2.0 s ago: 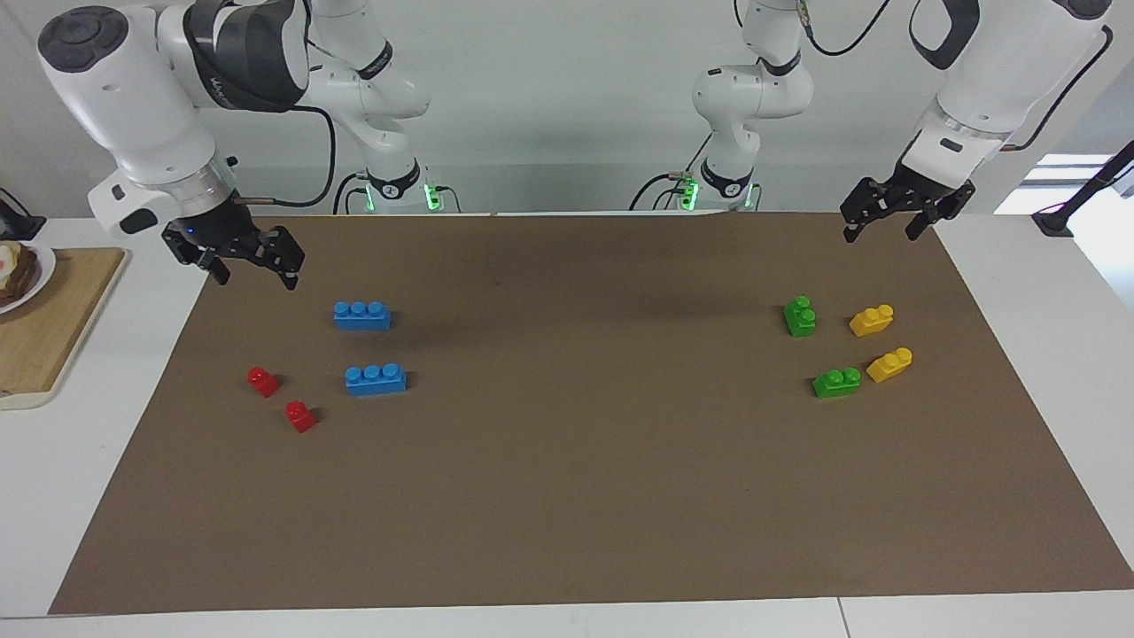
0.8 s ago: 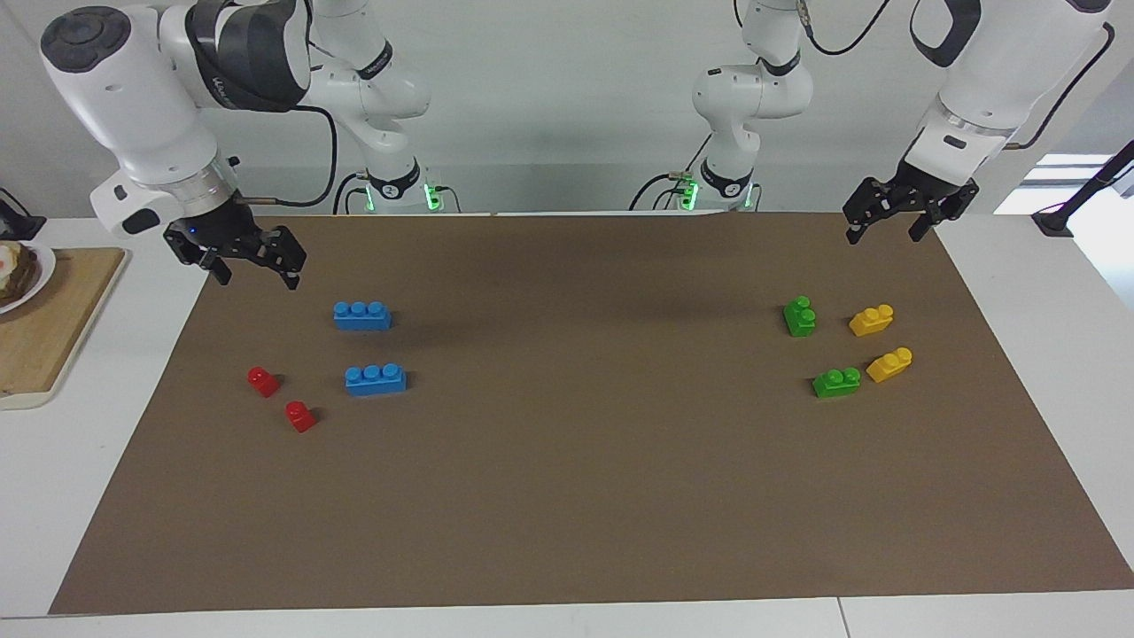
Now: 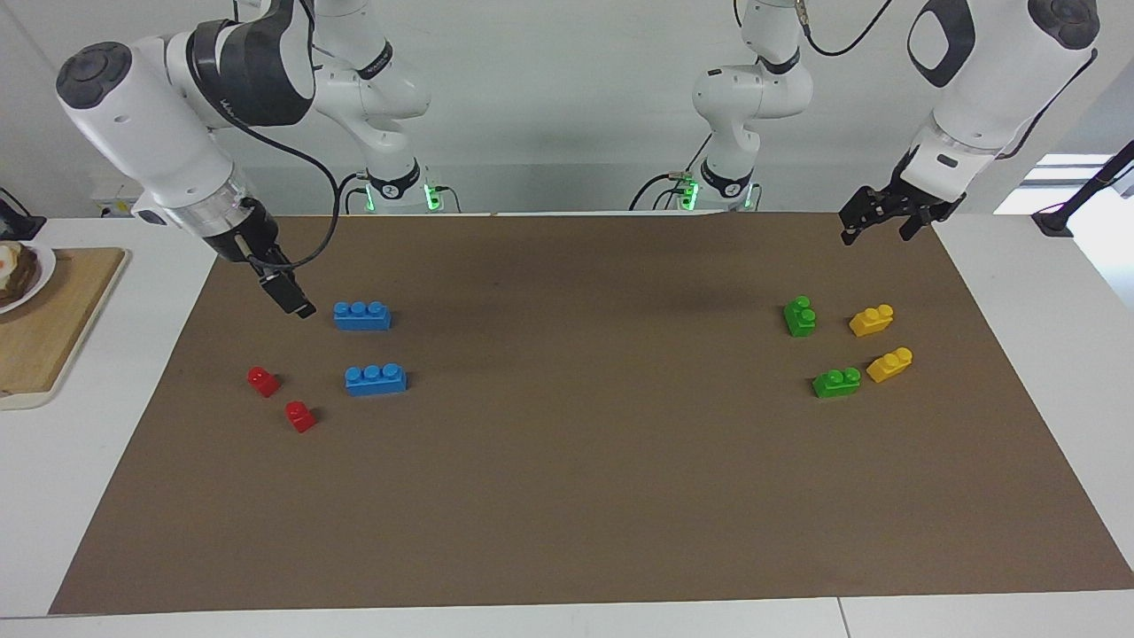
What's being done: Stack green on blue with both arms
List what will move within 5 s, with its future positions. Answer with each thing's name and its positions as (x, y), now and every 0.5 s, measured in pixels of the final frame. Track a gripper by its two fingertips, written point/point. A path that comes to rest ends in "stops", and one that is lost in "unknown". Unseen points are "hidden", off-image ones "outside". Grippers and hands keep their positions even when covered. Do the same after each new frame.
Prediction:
long blue brick: (376, 379) (376, 379) (376, 379) (376, 379) (376, 379) (376, 379) (376, 379) (376, 378) (389, 372) (425, 360) (460, 348)
robot's left gripper: (850, 239)/(904, 234) (833, 250)/(883, 245) (809, 263)/(855, 259) (799, 287)/(843, 281) (792, 302)/(834, 296) (786, 316)/(827, 311) (782, 325)/(822, 319) (782, 325)/(818, 320) (789, 326)/(808, 323) (791, 326)/(806, 324) (807, 324)/(822, 321)
robot's right gripper: (284, 274)/(307, 312) (311, 281)/(313, 328) (326, 309)/(324, 355) (333, 331)/(332, 375) (347, 346)/(345, 389) (352, 355)/(351, 398) (357, 365)/(357, 399) (360, 372)/(359, 396) (362, 374)/(363, 389) (384, 359)/(385, 375) (456, 343)/(458, 359)

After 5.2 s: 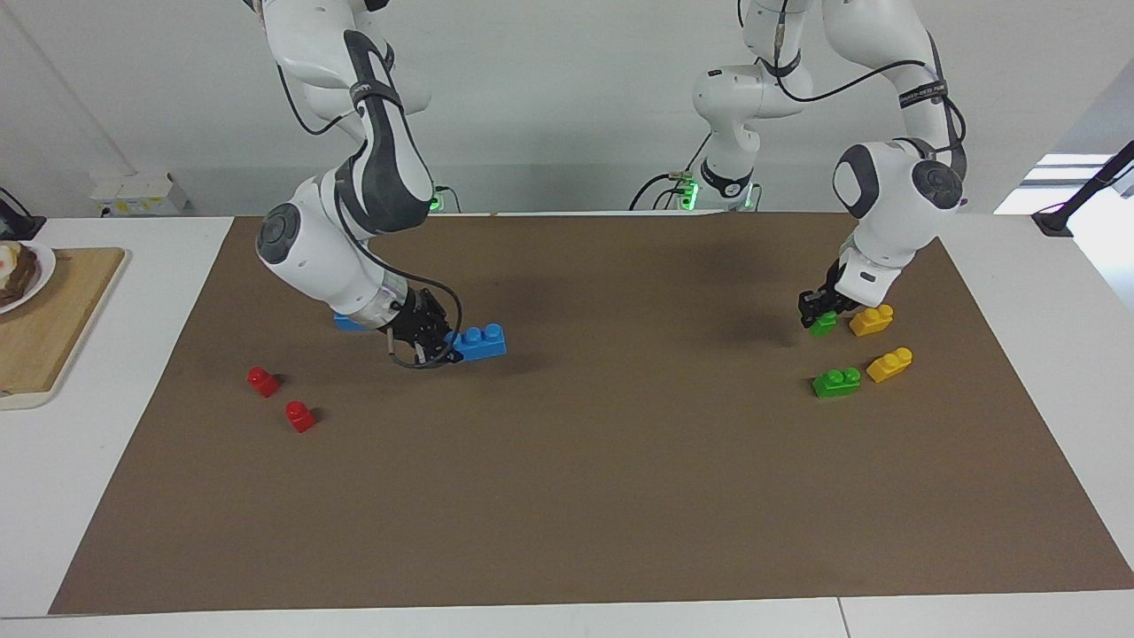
long blue brick: (477, 342) (549, 344) (575, 339) (583, 343) (588, 349) stops
green brick: (820, 317) (804, 310) (796, 310) (791, 314) (765, 326) (702, 335) (646, 326) (601, 329) (594, 334) stops
robot's left gripper: (803, 326)/(817, 321) (799, 324)/(809, 315) (793, 327)/(800, 315) (794, 333)/(795, 318) (785, 347)/(781, 331) (691, 345)/(686, 328) (636, 329)/(630, 314) (606, 342)/(601, 327) (601, 349)/(596, 334) stops
robot's right gripper: (480, 341)/(482, 358) (526, 342)/(526, 357) (556, 337)/(556, 352) (570, 344)/(571, 358) stops

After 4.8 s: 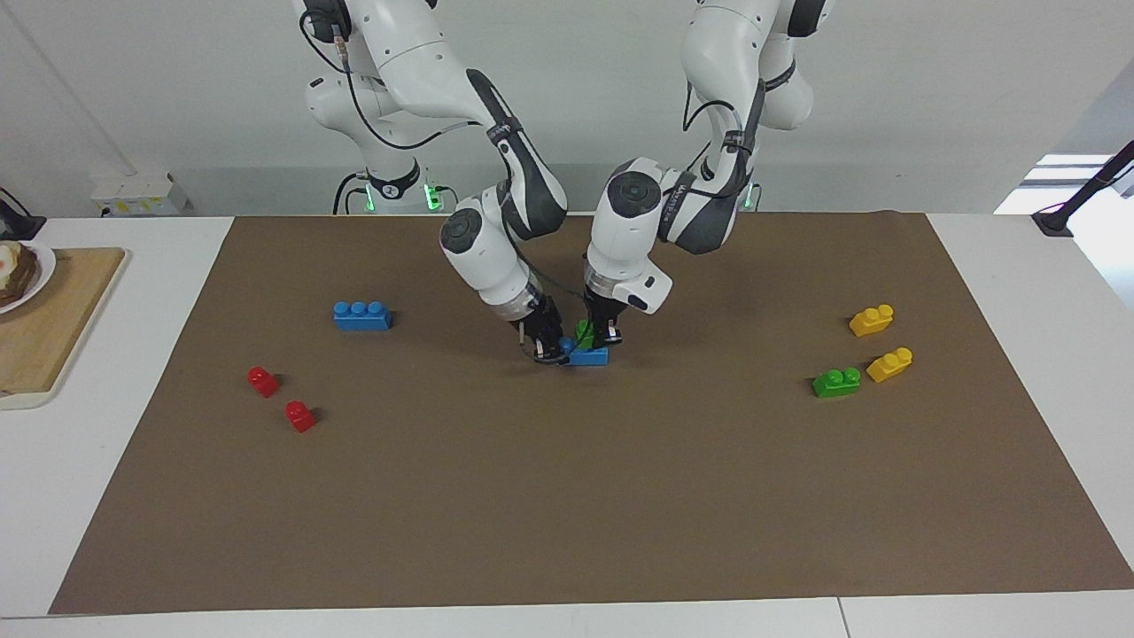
robot's left gripper: (597, 349)/(592, 334) (596, 349)/(592, 334) (595, 350)/(592, 336) (594, 353)/(592, 339) (597, 360)/(593, 336) (632, 366)/(620, 327) (702, 339)/(689, 296) (803, 287)/(804, 245) (832, 268)/(856, 237) (852, 257)/(892, 236) (852, 266)/(901, 251)
robot's right gripper: (565, 348)/(565, 362) (565, 348)/(565, 362) (566, 347)/(566, 361) (566, 347)/(566, 362) (564, 346)/(564, 364) (561, 337)/(558, 376) (534, 335)/(526, 377) (460, 313)/(455, 359) (374, 296)/(394, 332) (300, 277)/(350, 290) (265, 270)/(326, 271)

